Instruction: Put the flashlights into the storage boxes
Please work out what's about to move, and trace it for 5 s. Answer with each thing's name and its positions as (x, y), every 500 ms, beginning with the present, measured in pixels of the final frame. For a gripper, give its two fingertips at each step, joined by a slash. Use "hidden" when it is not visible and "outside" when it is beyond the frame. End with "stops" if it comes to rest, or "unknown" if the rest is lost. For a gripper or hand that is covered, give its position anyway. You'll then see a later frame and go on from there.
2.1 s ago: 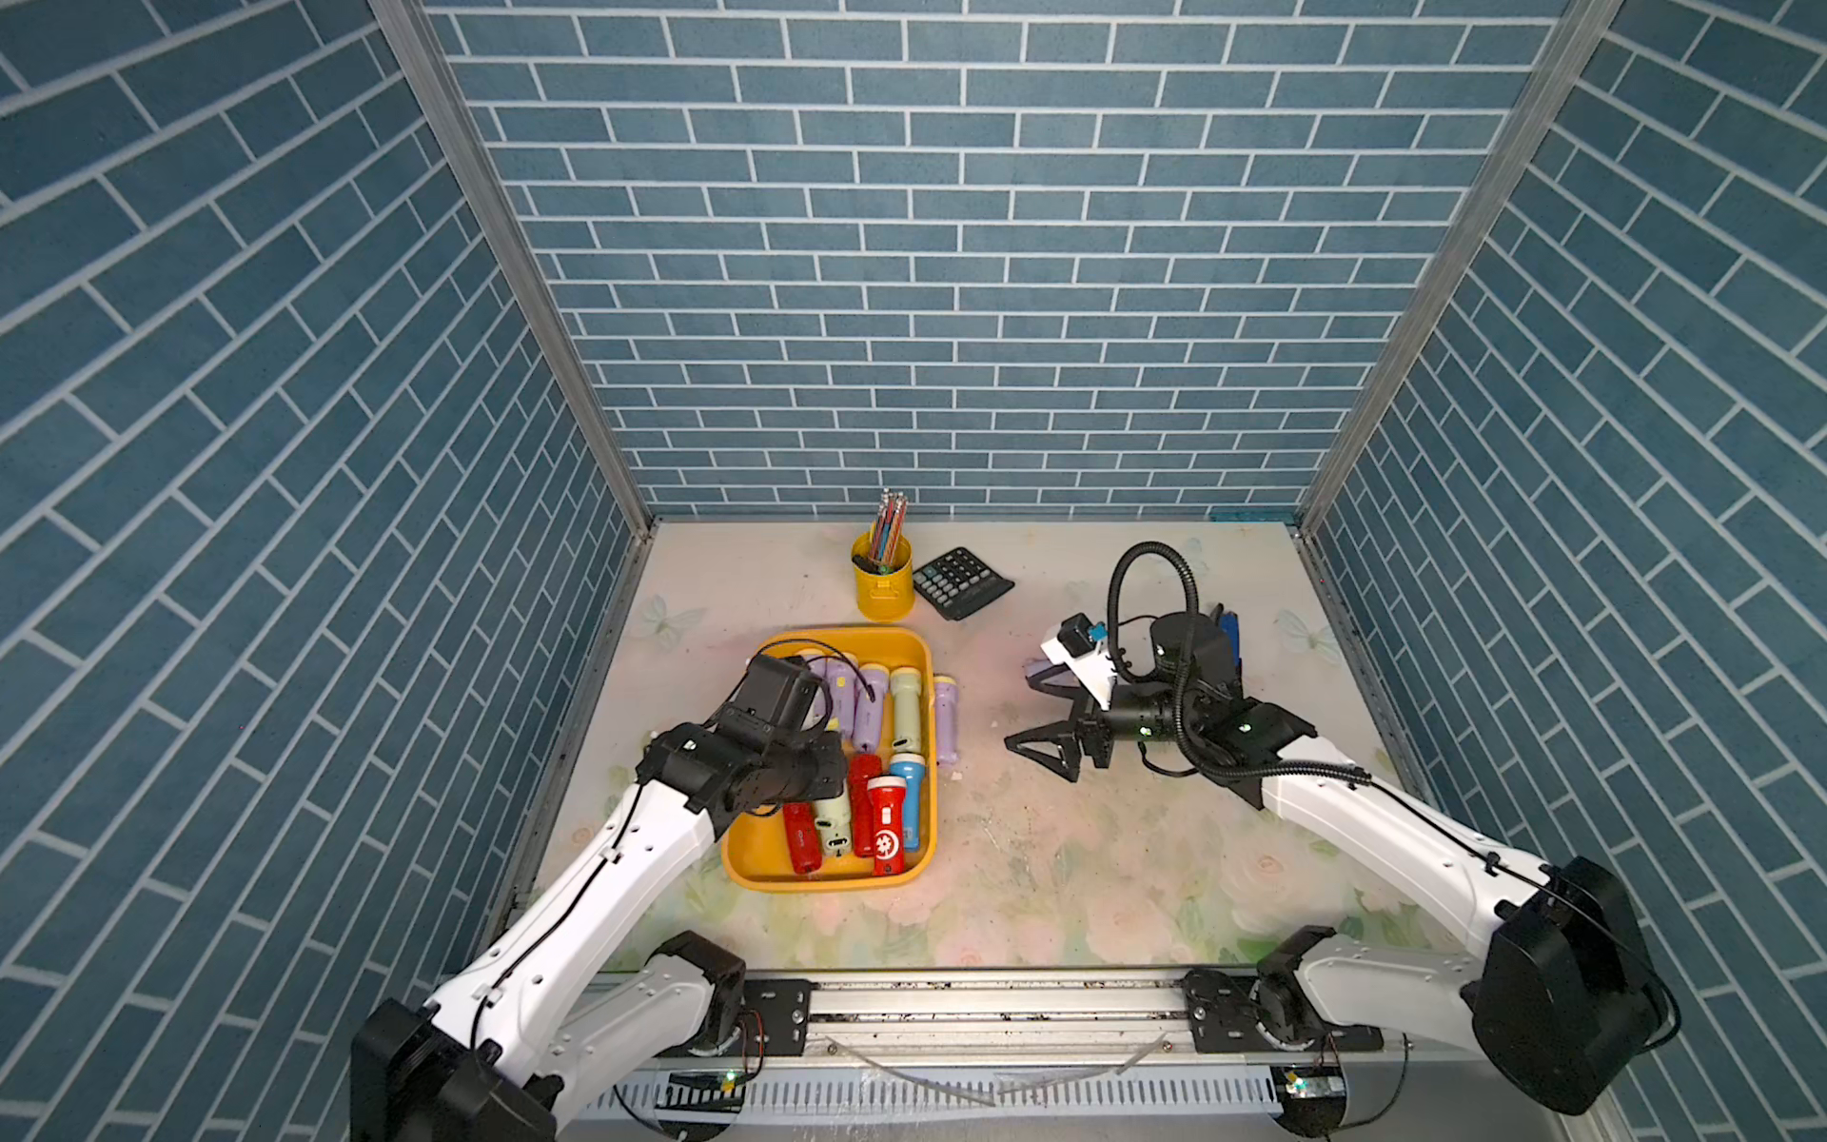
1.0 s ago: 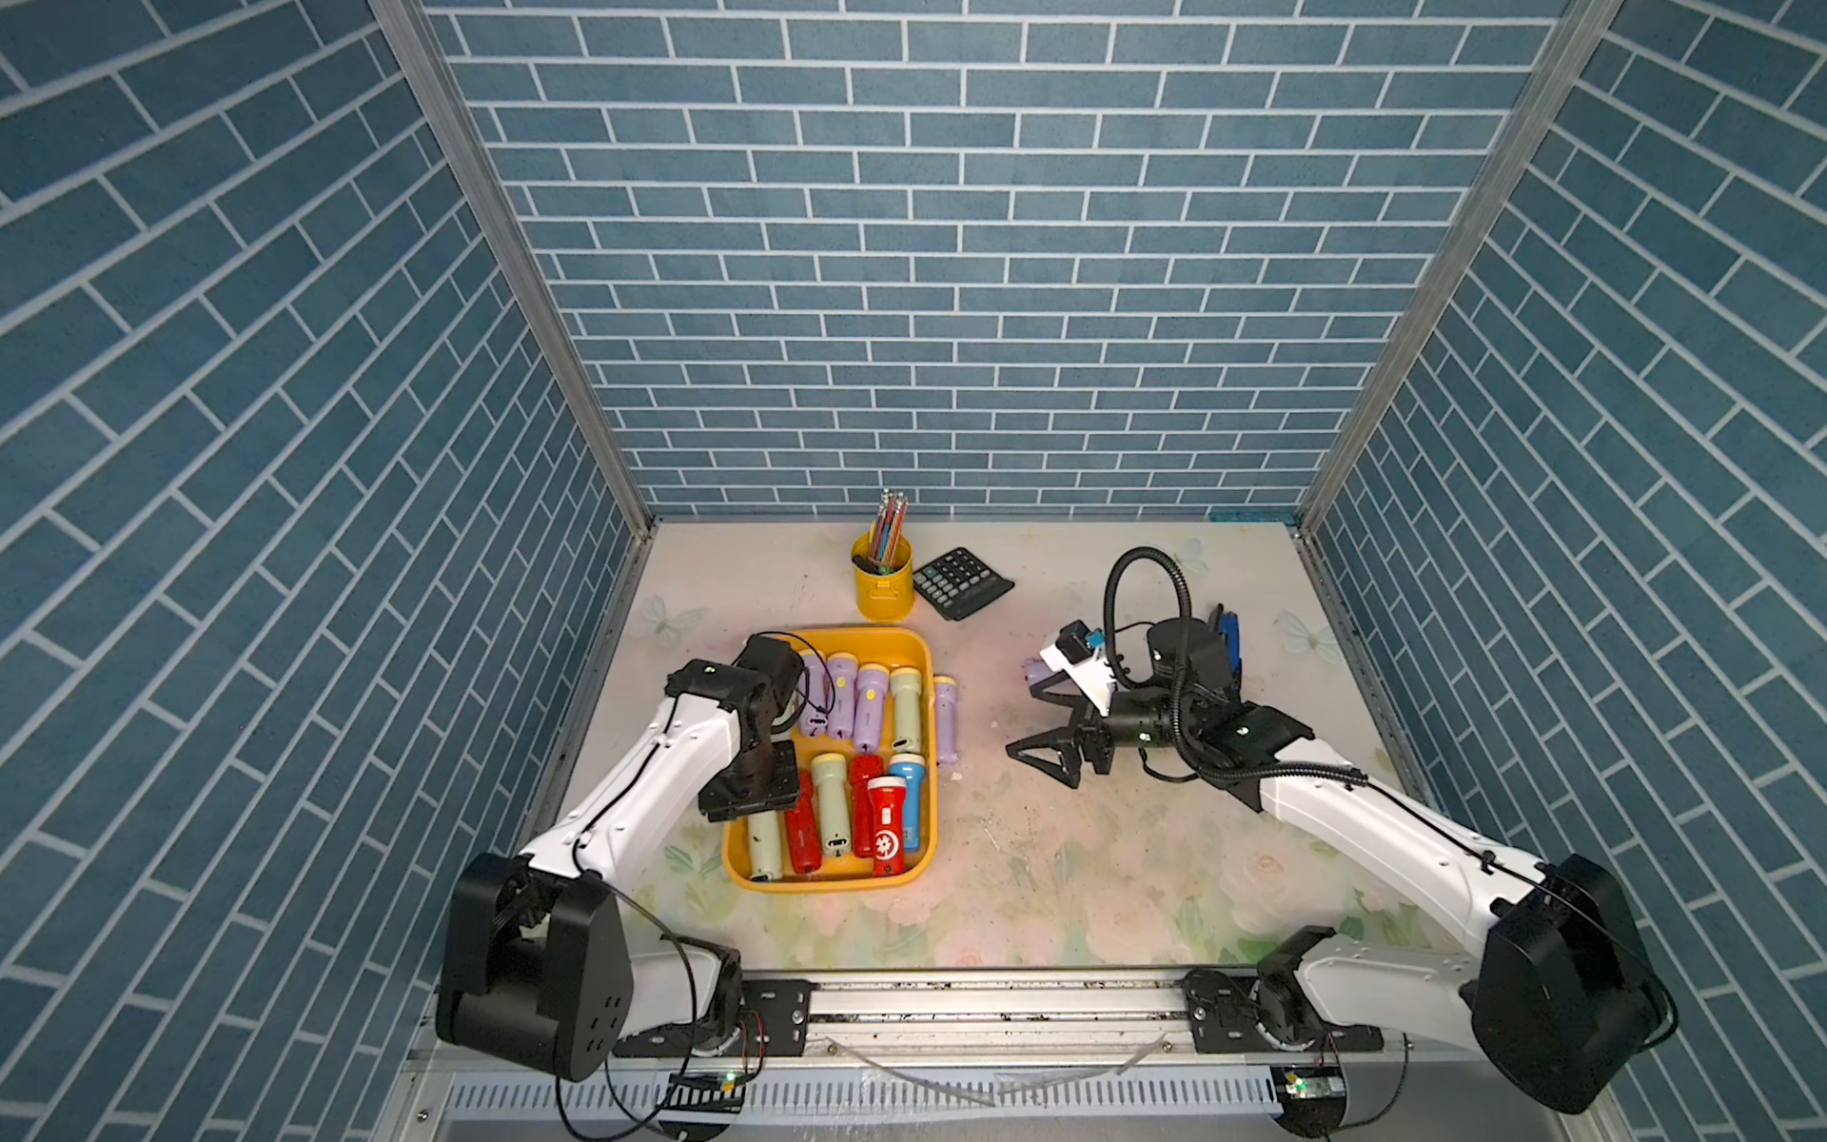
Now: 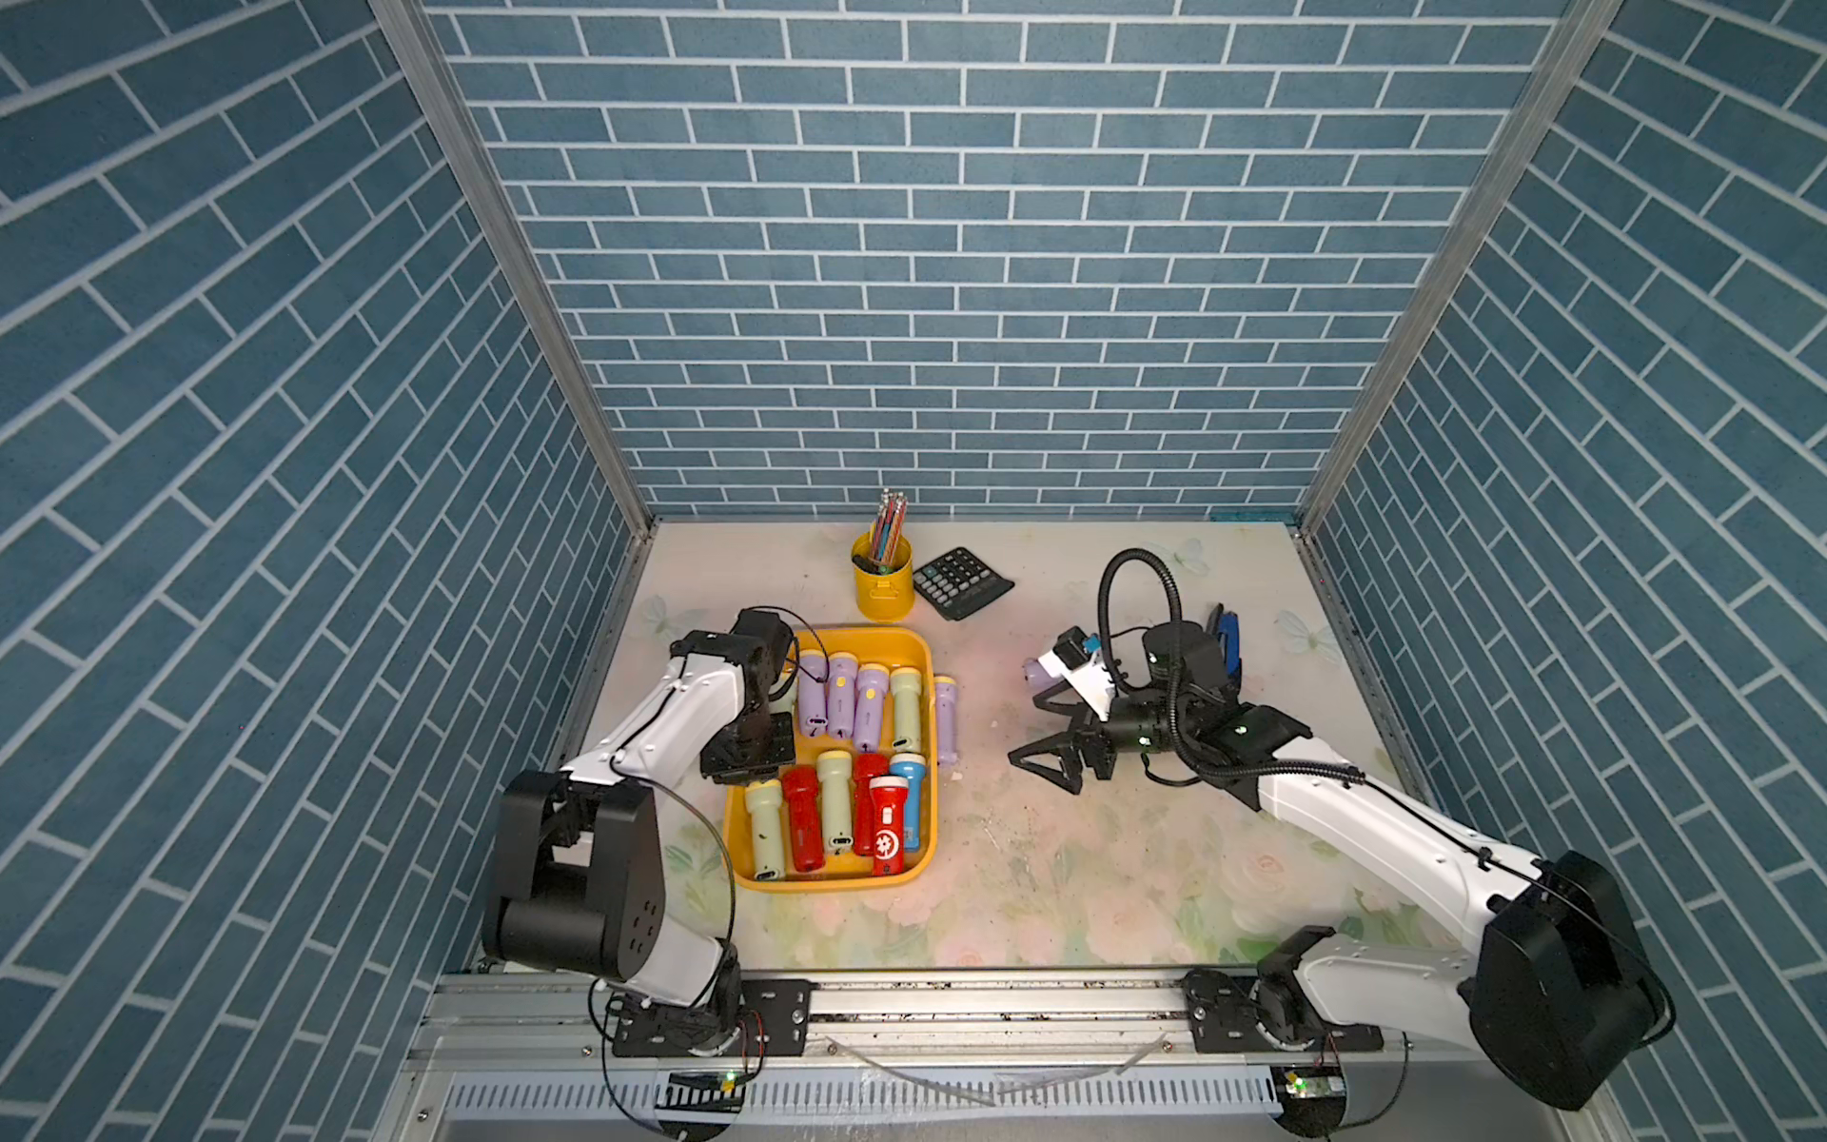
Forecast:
robot's left gripper: (749, 783)/(761, 781) (745, 784)/(766, 781) (777, 740)/(808, 729) (807, 716)/(832, 704) (834, 683)/(859, 673) (943, 631)/(970, 637) (1021, 639)/(1046, 661) (1036, 657)/(1057, 682) (1027, 669)/(1046, 693) (1040, 671)/(1055, 690) (1028, 683)/(1042, 700)
robot's right gripper: (1010, 757)/(1033, 704) (1011, 757)/(1035, 705) (1001, 713)/(1042, 685) (1050, 667)/(1102, 691) (1063, 663)/(1119, 692) (1080, 654)/(1131, 687) (1126, 652)/(1171, 690) (1145, 661)/(1189, 697) (1153, 675)/(1195, 713) (1156, 677)/(1196, 715) (1159, 666)/(1195, 699)

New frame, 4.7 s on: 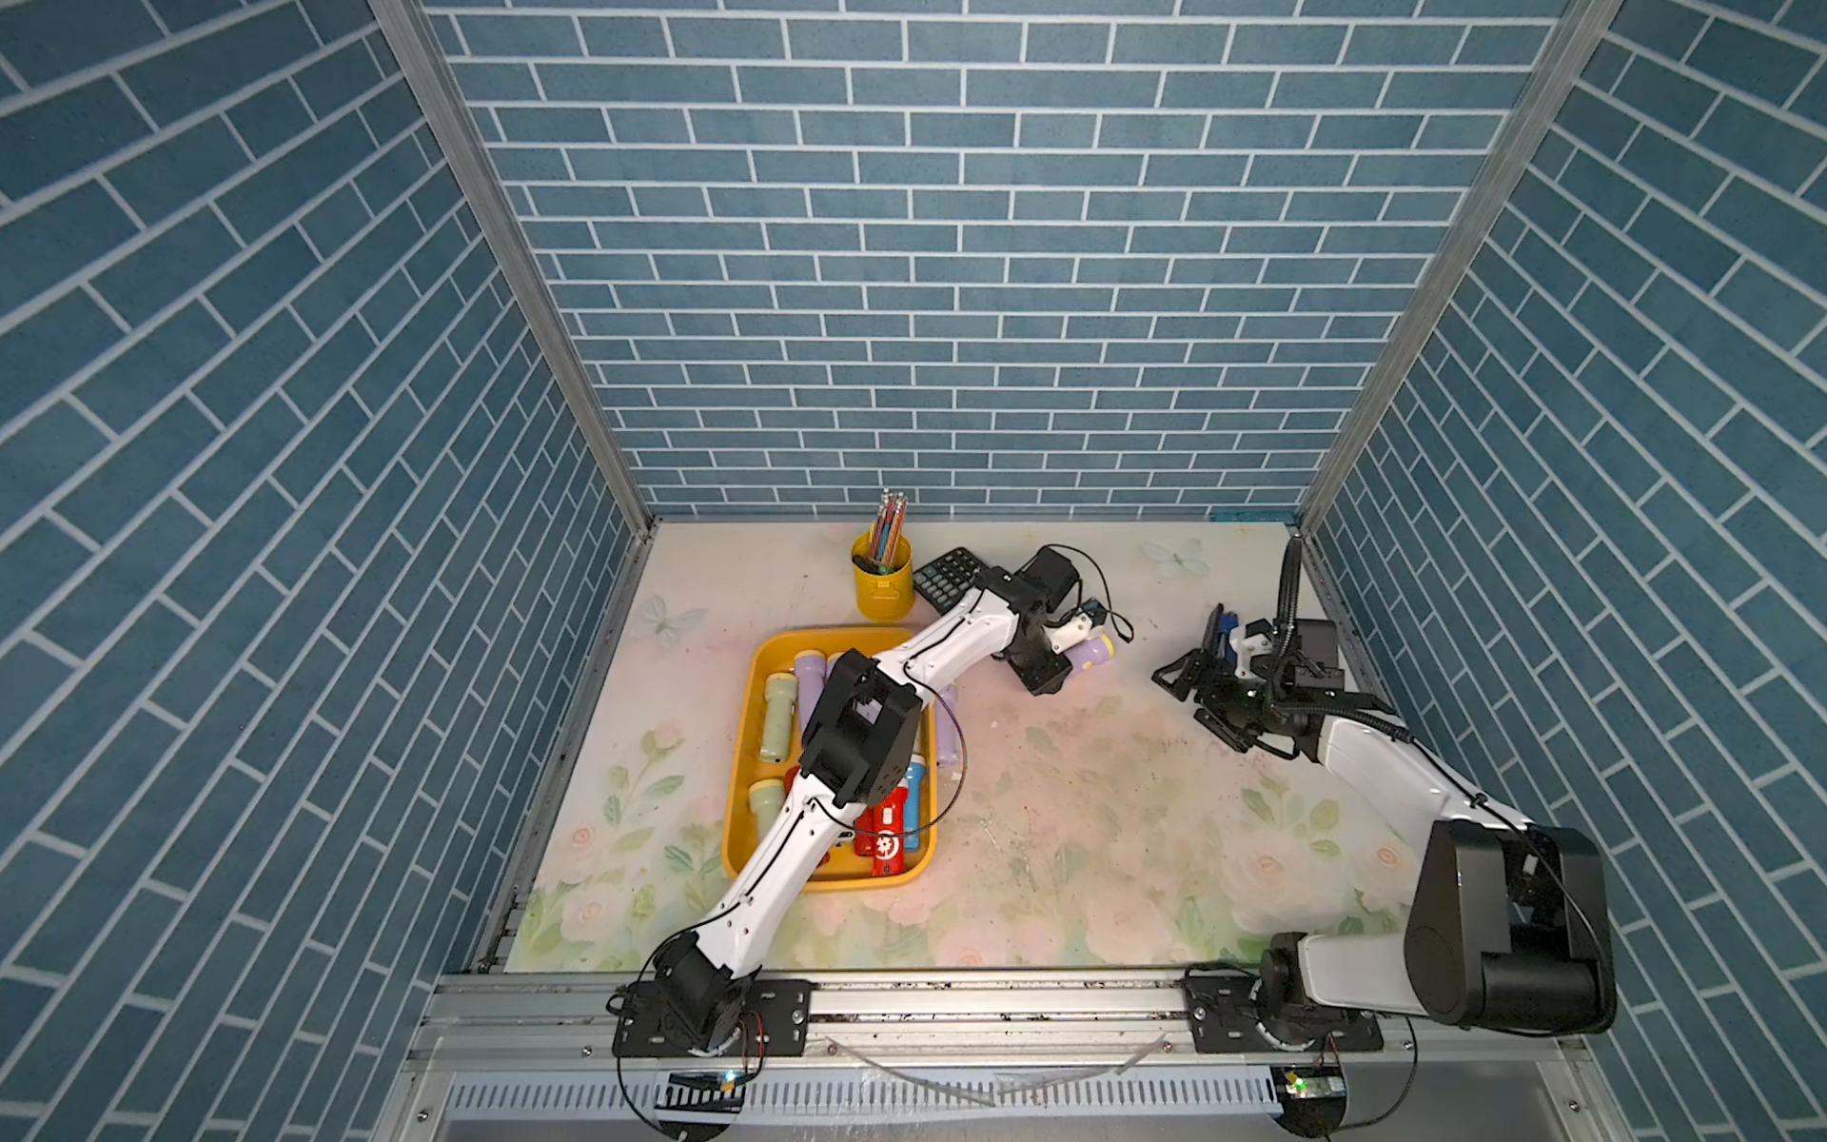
purple flashlight: (1073, 660) (1051, 657) (1013, 668) (979, 677) (971, 678) (963, 679) (956, 679) (963, 683) (968, 687) (971, 695) (972, 702)
robot's left gripper: (1042, 672)/(1056, 689) (1023, 673)/(1040, 690) (992, 698)/(1013, 710) (966, 711)/(988, 720) (952, 711)/(974, 720) (949, 713)/(971, 721) (954, 713)/(975, 722) (957, 716)/(978, 725) (958, 715)/(989, 725) (976, 707)/(995, 713) (978, 715)/(1002, 724)
robot's right gripper: (1156, 676)/(1195, 713) (1160, 655)/(1194, 685) (1111, 646)/(1145, 666) (1075, 644)/(1107, 658) (1052, 646)/(1084, 656) (1023, 640)/(1055, 646) (964, 648)/(992, 648) (952, 648)/(968, 650) (956, 655)/(973, 653) (956, 680)/(975, 676) (958, 681)/(977, 676)

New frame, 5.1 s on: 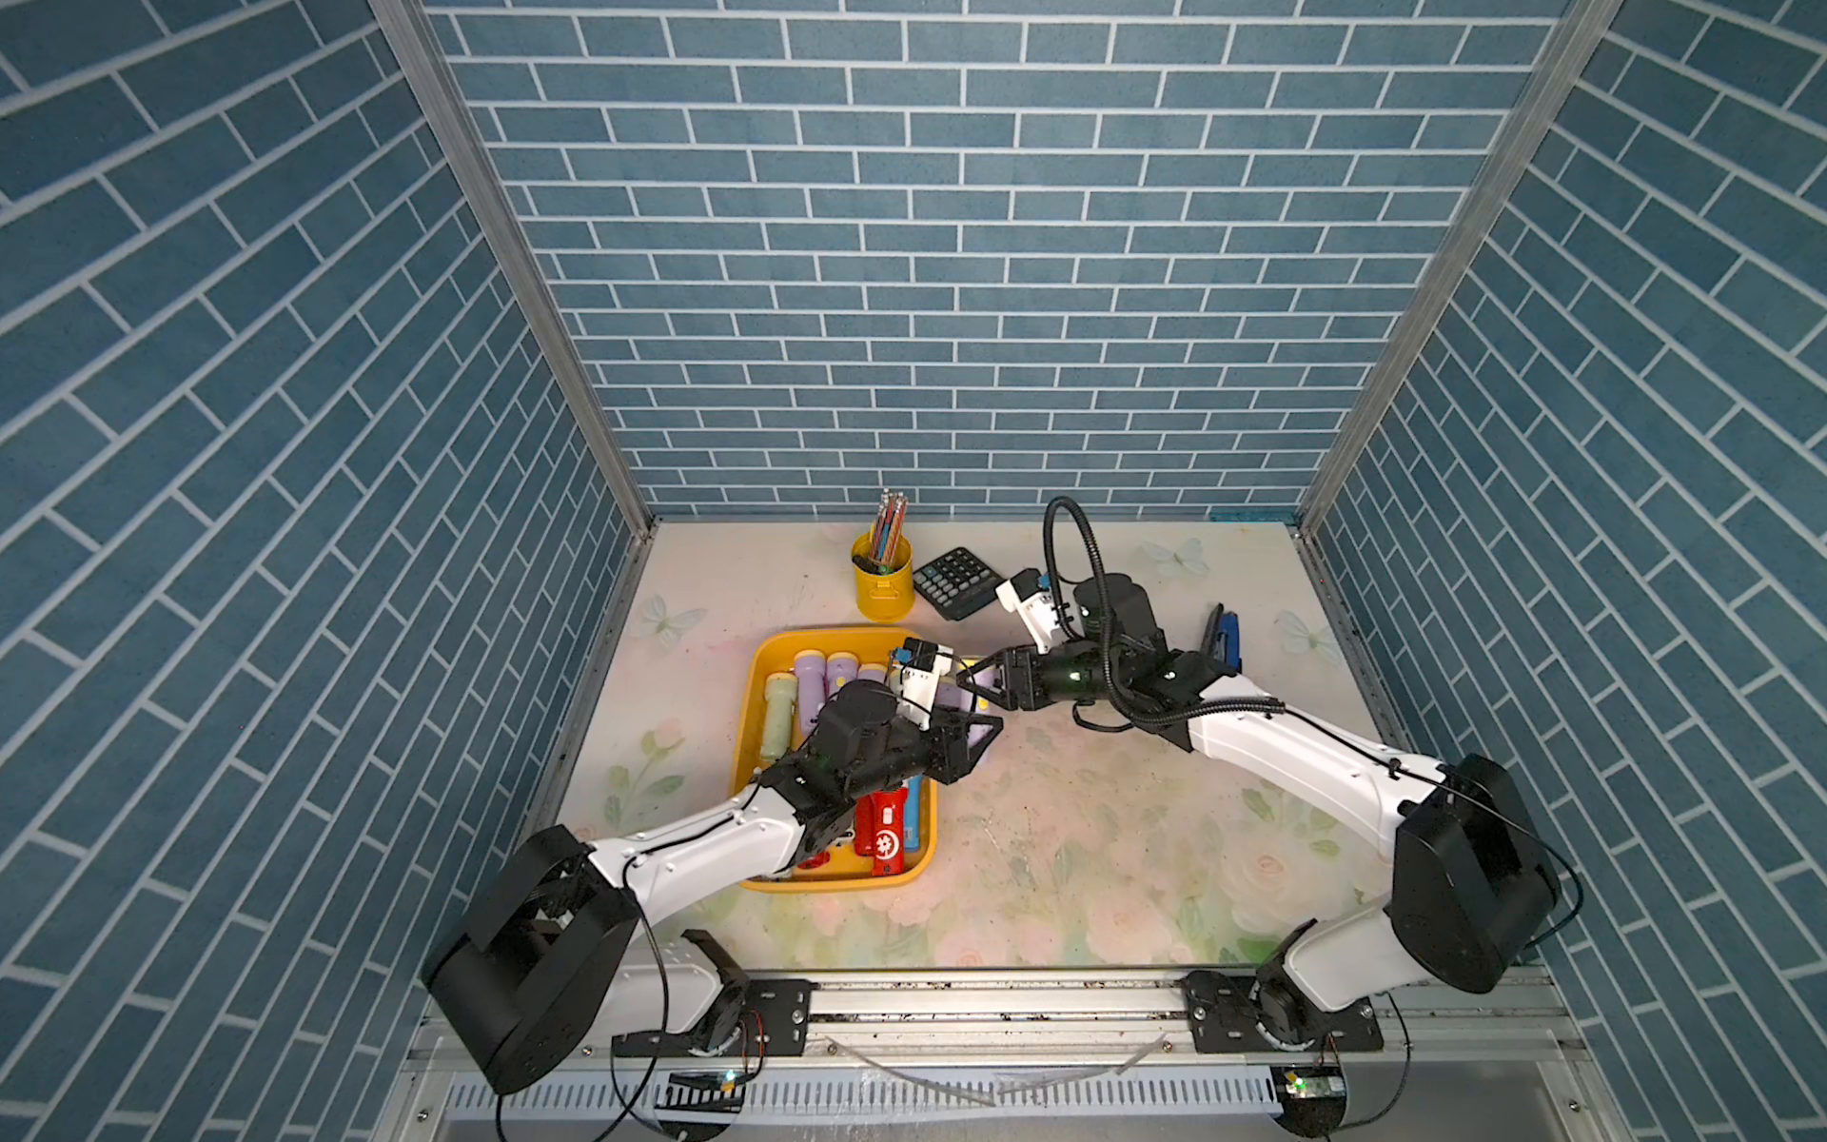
purple flashlight: (971, 702) (934, 706) (862, 730) (839, 802) (851, 825) (851, 825) (851, 825) (846, 826) (838, 828) stops
robot's left gripper: (979, 716)/(1001, 724) (976, 721)/(996, 727) (863, 754)/(886, 750) (834, 831)/(859, 823) (833, 831)/(865, 821) (849, 762)/(881, 756) (898, 738)/(933, 737) (909, 737)/(946, 739) (895, 742)/(930, 744) (871, 724)/(912, 724) (828, 714)/(869, 704)
robot's right gripper: (957, 680)/(977, 675) (956, 679)/(982, 673) (961, 677)/(997, 669) (960, 677)/(996, 670) (961, 677)/(996, 670) (975, 689)/(1016, 687) (1001, 684)/(1044, 690) (1003, 684)/(1046, 690) (1002, 702)/(1042, 708) (968, 729)/(1011, 731) (929, 755)/(973, 752)

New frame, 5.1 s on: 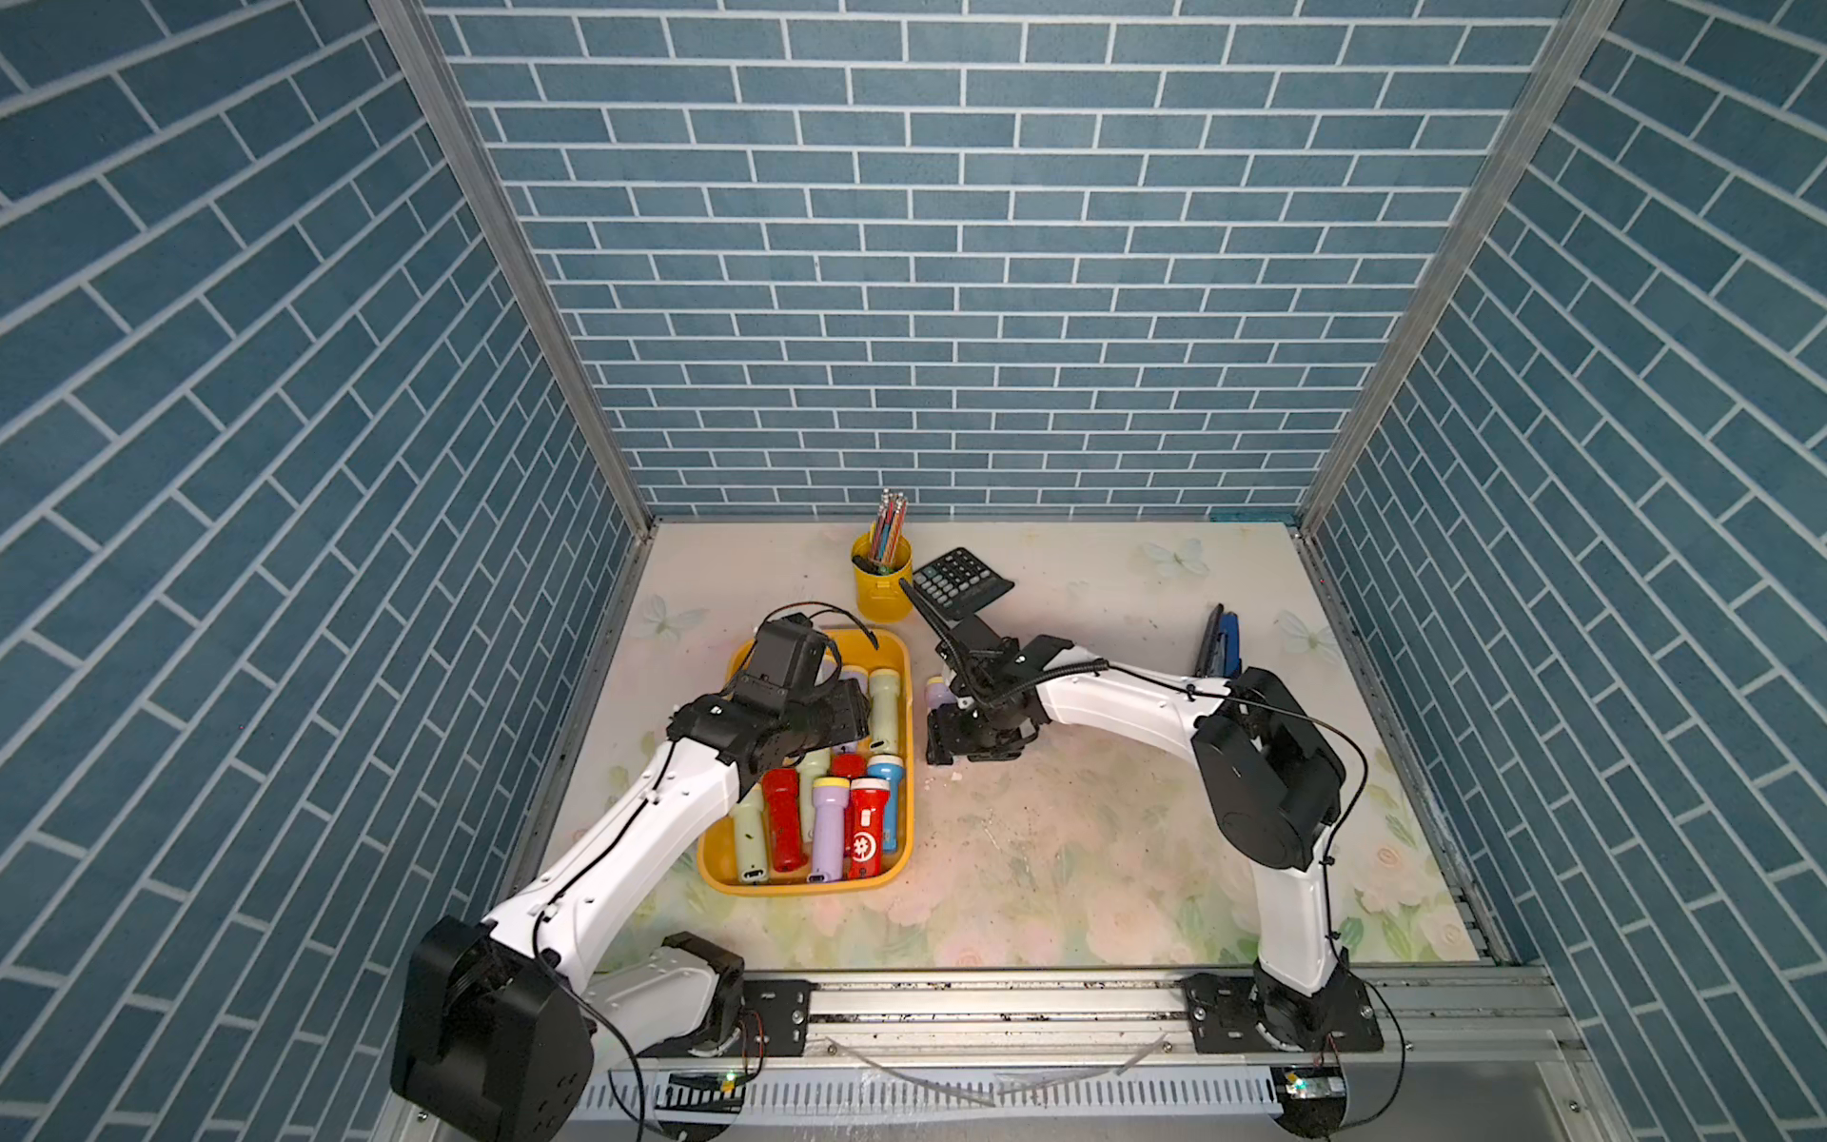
purple flashlight: (942, 719) (943, 718) (948, 711) hidden (973, 674) (961, 668) (949, 669) (948, 672) (934, 681) (898, 699) (862, 717)
robot's left gripper: (825, 717)/(866, 706) (822, 718)/(863, 707) (819, 716)/(860, 705) (842, 696)/(879, 687) (885, 674)/(916, 666) (924, 683)/(955, 678) (934, 659)/(962, 656) (943, 658)/(964, 657) (940, 664)/(961, 662) (912, 676)/(934, 673) (857, 702)/(880, 698)
robot's right gripper: (929, 758)/(973, 755) (947, 750)/(984, 746) (951, 750)/(978, 746) (964, 742)/(990, 738) (959, 715)/(983, 712) (941, 709)/(963, 705) (930, 716)/(950, 711) (929, 717)/(950, 711) (929, 723)/(950, 717) (920, 721)/(975, 704) (945, 717)/(1000, 701)

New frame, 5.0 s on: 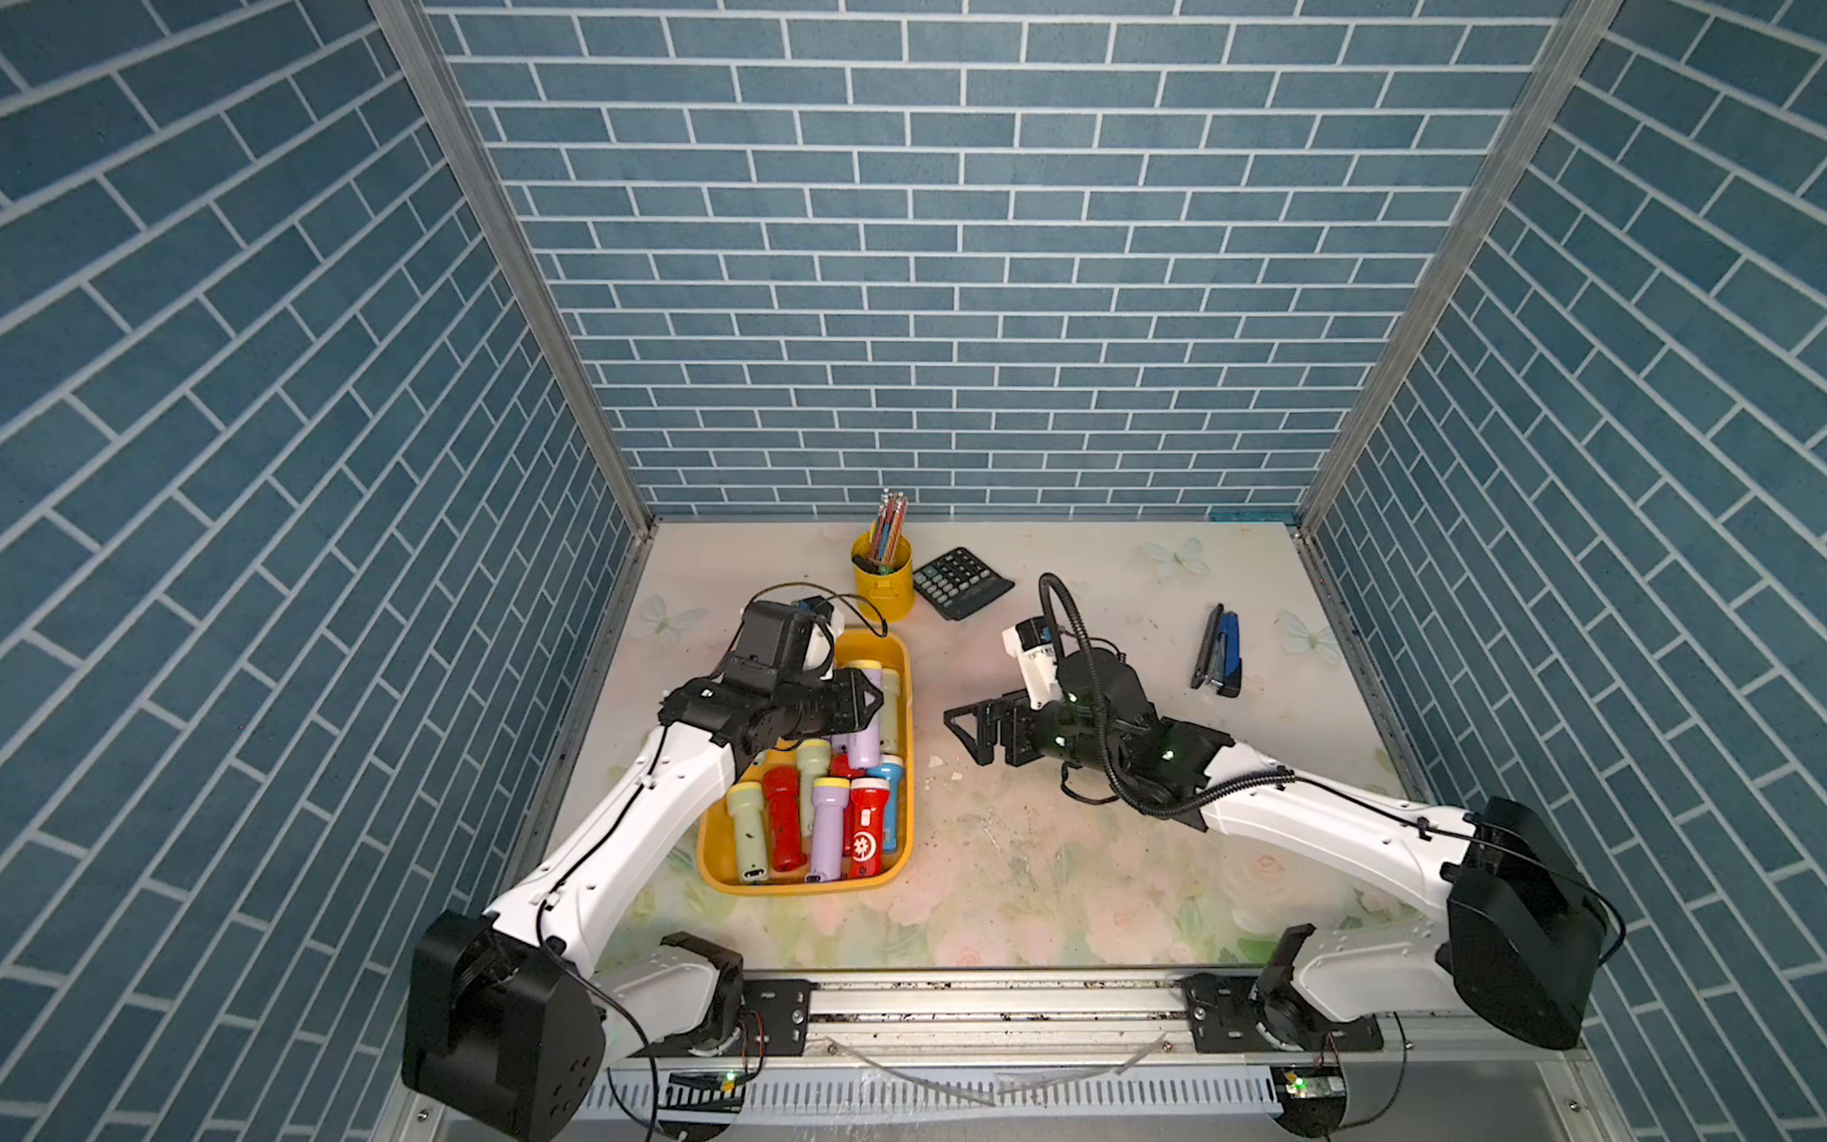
yellow storage tray: (808, 759) (808, 759) (808, 759) (808, 759) (808, 759) (808, 759) (808, 759) (808, 759) (808, 759) (823, 759) (869, 763)
pale green flashlight: (748, 834) (748, 834) (748, 834) (748, 834) (748, 834) (748, 834) (748, 834) (748, 834) (748, 834) (761, 830) (802, 824)
purple flashlight: (828, 828) (828, 828) (828, 828) (826, 829) (822, 831) (822, 831) (822, 831) (822, 831) (822, 831) (835, 831) (875, 834)
purple flashlight: (862, 717) (827, 741) (809, 756) (815, 739) (822, 725) (833, 714) (833, 714) (833, 714) (833, 714) (848, 713) (897, 715)
robot's left gripper: (857, 702)/(880, 698) (820, 728)/(844, 724) (806, 749)/(830, 746) (815, 719)/(838, 715) (818, 700)/(840, 697) (785, 679)/(826, 672) (686, 720)/(736, 698) (684, 745)/(731, 720) (706, 748)/(746, 724) (725, 745)/(767, 724) (786, 733)/(826, 717)
robot's right gripper: (945, 717)/(1000, 701) (936, 715)/(987, 700) (940, 714)/(989, 697) (951, 717)/(998, 702) (959, 727)/(1007, 713) (960, 725)/(1008, 710) (958, 725)/(1006, 710) (958, 728)/(1006, 713) (958, 727)/(1006, 713) (964, 722)/(1012, 709) (1002, 704)/(1050, 701)

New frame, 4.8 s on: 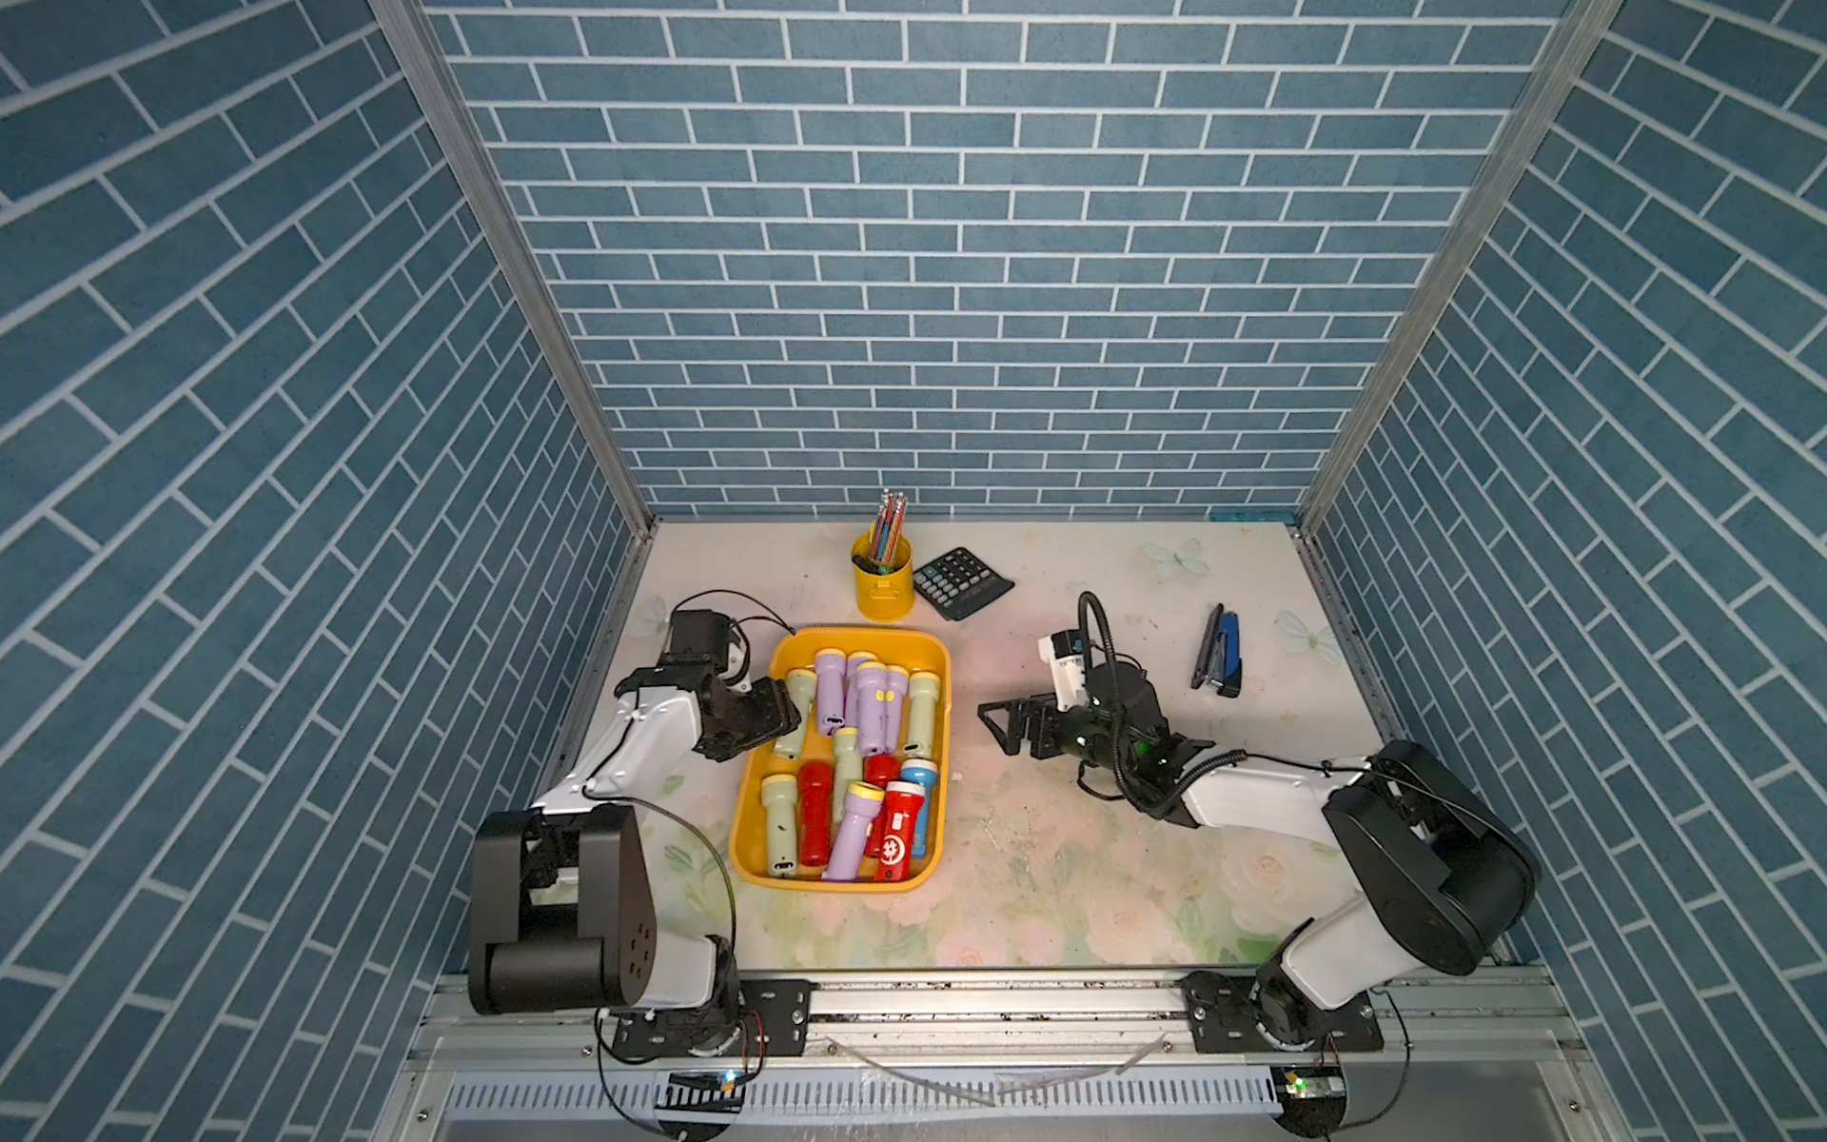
yellow storage tray: (845, 759) (905, 768) (908, 768) (913, 771) (936, 774) stops
pale green flashlight: (779, 825) (836, 822) (839, 825) (845, 828) (871, 842) stops
purple flashlight: (854, 831) (908, 839) (911, 842) (916, 845) (948, 848) stops
purple flashlight: (871, 711) (936, 722) (939, 722) stops
robot's left gripper: (760, 736)/(801, 718) (824, 734)/(864, 720) (818, 744)/(863, 729) (820, 772)/(862, 756) (846, 797)/(888, 783) (807, 760)/(859, 745) (706, 712)/(783, 699) (704, 706)/(777, 702) (691, 668)/(762, 660) stops
robot's right gripper: (981, 709)/(1030, 701) (1028, 695)/(1077, 696) (1051, 693)/(1102, 696) (1054, 697)/(1106, 699) (1064, 693)/(1118, 696) (1111, 682)/(1174, 687) (1202, 670)/(1278, 682) stops

